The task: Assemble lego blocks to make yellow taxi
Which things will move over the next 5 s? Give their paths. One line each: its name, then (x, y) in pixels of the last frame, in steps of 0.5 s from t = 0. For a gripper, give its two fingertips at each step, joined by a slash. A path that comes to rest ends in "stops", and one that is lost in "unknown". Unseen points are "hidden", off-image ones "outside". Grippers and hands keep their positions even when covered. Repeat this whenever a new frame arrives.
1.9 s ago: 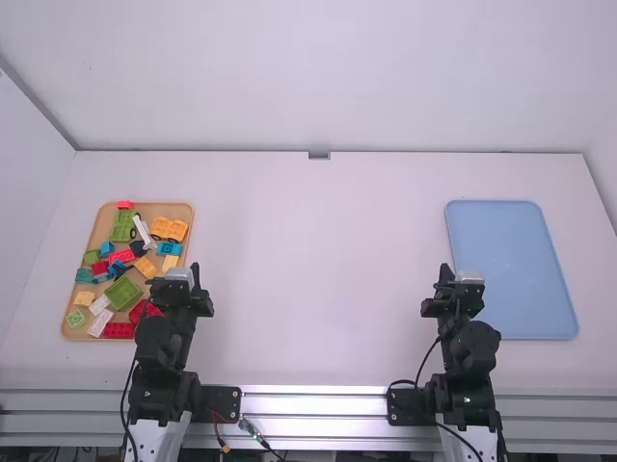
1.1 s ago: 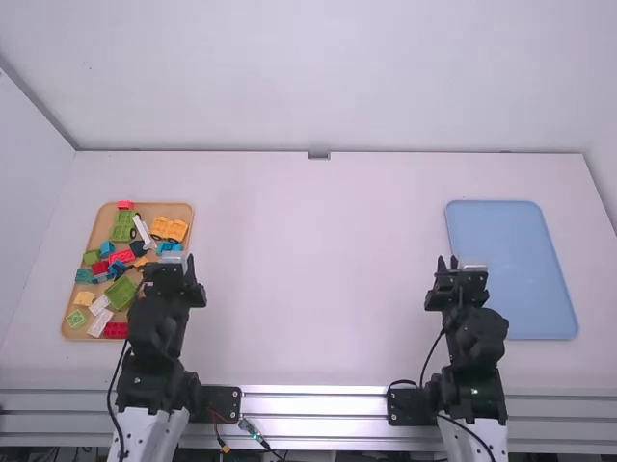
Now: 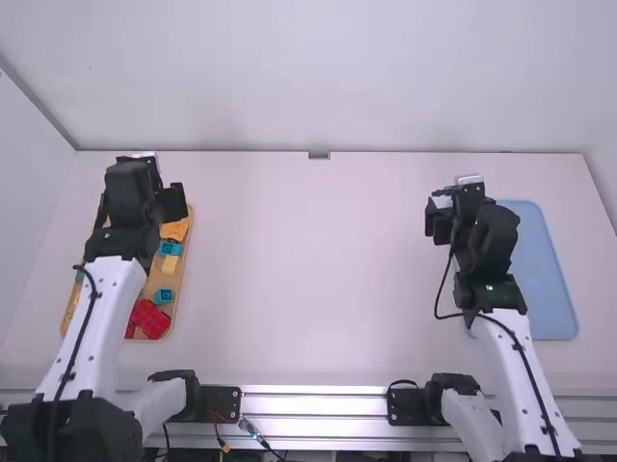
yellow lego car base with wheels: (169, 230) (169, 230) (169, 230) (169, 230) (169, 230) (169, 230) (169, 230) (170, 231) (170, 231) (221, 221) (272, 210)
robot's left gripper: (136, 194)/(174, 189) (129, 179)/(169, 161) (138, 193)/(174, 174) (164, 216)/(194, 192) (174, 230)/(196, 206) (163, 236)/(181, 210) (165, 238)/(181, 213) (169, 241)/(183, 217) (173, 241)/(183, 223) (168, 228)/(181, 213) (236, 198)/(254, 203)
robot's right gripper: (430, 199)/(470, 193) (420, 182)/(465, 171) (411, 181)/(456, 168) (410, 183)/(455, 171) (410, 186)/(454, 173) (409, 189)/(453, 176) stops

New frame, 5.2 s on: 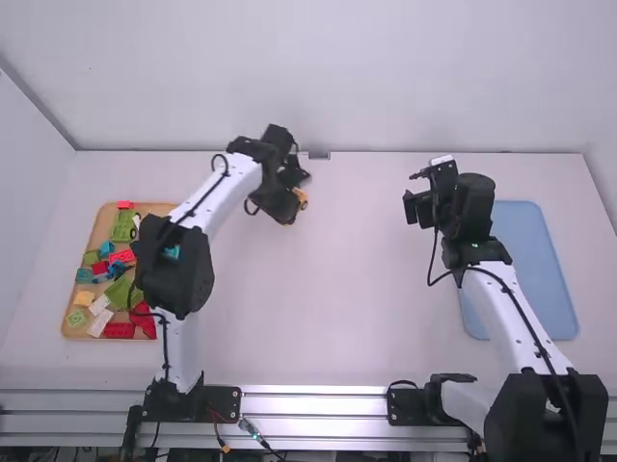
yellow lego car base with wheels: (292, 206) (304, 244) (316, 282) stops
robot's left gripper: (276, 208)/(291, 220) (305, 260)/(309, 280) (306, 272)/(306, 292) (304, 258)/(305, 294) (224, 198)/(258, 215) (117, 230)/(149, 203) (83, 282)/(96, 242) (78, 294)/(91, 257) (73, 307)/(84, 274) (81, 315)/(93, 282) (84, 314)/(97, 284)

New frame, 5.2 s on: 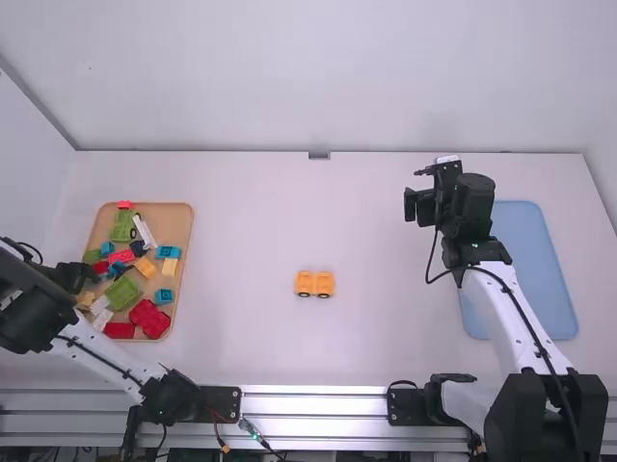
light yellow sloped lego brick: (85, 298) (85, 297) (86, 294) (83, 285) (83, 239) (212, 196) (272, 187) (295, 187) (301, 188) stops
robot's left gripper: (87, 310)/(99, 281) (86, 308)/(97, 281) (87, 302)/(94, 286) (91, 297)/(95, 287) (79, 249)/(83, 239) (219, 192)/(226, 196) (284, 190)/(285, 201) (302, 189)/(302, 199) stops
robot's right gripper: (407, 189)/(451, 181) (407, 190)/(451, 181) (407, 189)/(451, 182) (407, 189)/(451, 182) (392, 186)/(433, 174) (357, 179)/(382, 152) (326, 203)/(328, 170) (310, 203)/(311, 173) (302, 200)/(304, 177) (302, 195)/(303, 180) (300, 193)/(301, 182)

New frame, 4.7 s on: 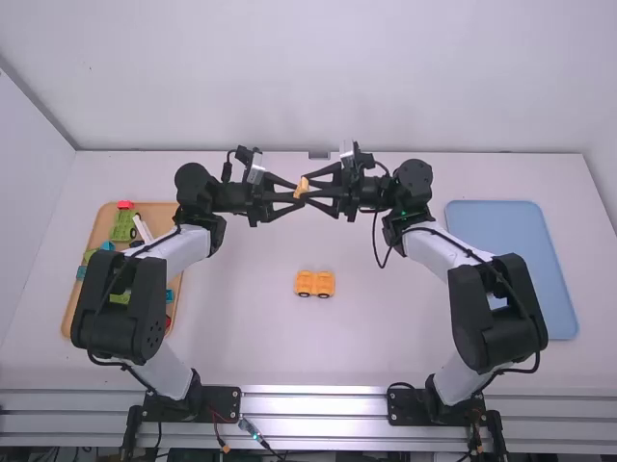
light yellow sloped lego brick: (302, 189) (301, 193) (330, 185) (354, 222) (360, 257) (365, 284) (361, 281) stops
robot's left gripper: (304, 192)/(303, 201) (304, 188)/(303, 208) (289, 185)/(290, 209) (256, 189)/(282, 194) (230, 176)/(264, 182) stops
robot's right gripper: (301, 195)/(302, 180) (300, 193)/(301, 182) (326, 180)/(330, 174) (349, 215)/(358, 210) (362, 267)/(369, 259) (355, 279)/(365, 275) (359, 271)/(366, 278) (363, 274)/(366, 283) (362, 274)/(366, 283) (356, 264)/(370, 295) (364, 258)/(383, 289)

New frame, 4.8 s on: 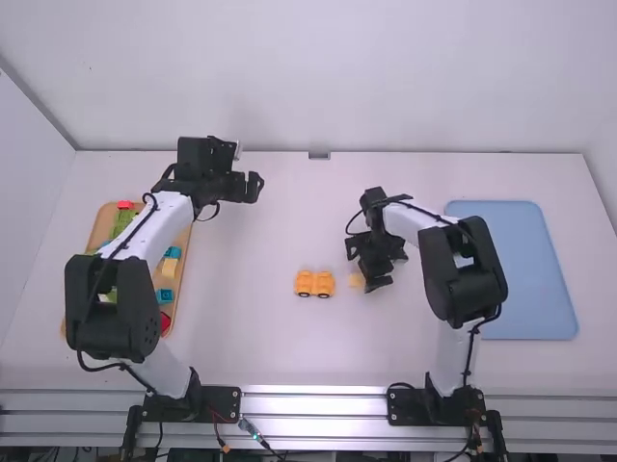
light yellow sloped lego brick: (358, 279) (358, 279) (358, 279) (358, 279) (358, 279) (358, 279) (358, 279) (358, 279) (358, 279) (355, 281) (339, 276)
robot's left gripper: (228, 177)/(262, 182) (228, 177)/(262, 182) (217, 173)/(252, 182) (267, 203)/(277, 235) (292, 225)/(288, 265) (296, 239)/(293, 279) (298, 248)/(297, 287) (300, 245)/(300, 282) (300, 251)/(299, 289) (306, 258)/(305, 296) (317, 270)/(315, 302)
robot's right gripper: (351, 260)/(367, 291) (364, 217)/(395, 239) (390, 189)/(420, 169) (369, 249)/(361, 214) (372, 264)/(355, 227) (366, 274)/(356, 238) (358, 291)/(353, 256) (354, 295)/(357, 263) (355, 287)/(356, 273) (354, 287)/(354, 278) (339, 282)/(339, 273)

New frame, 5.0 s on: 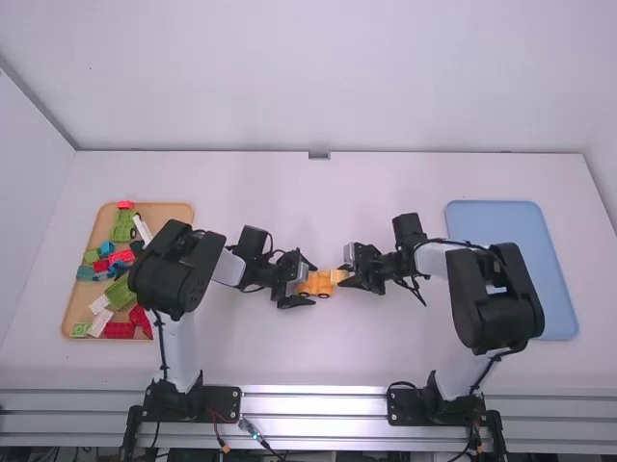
light yellow sloped lego brick: (339, 276) (332, 278) (325, 279) stops
robot's right gripper: (339, 282)/(339, 273) (328, 287)/(327, 277) (327, 285)/(327, 276) (326, 284)/(325, 274) (325, 283)/(325, 274) (326, 281)/(326, 272) (326, 281)/(326, 272) (325, 283)/(325, 272) (323, 284)/(323, 267) (328, 273)/(328, 273) (322, 277)/(322, 277)

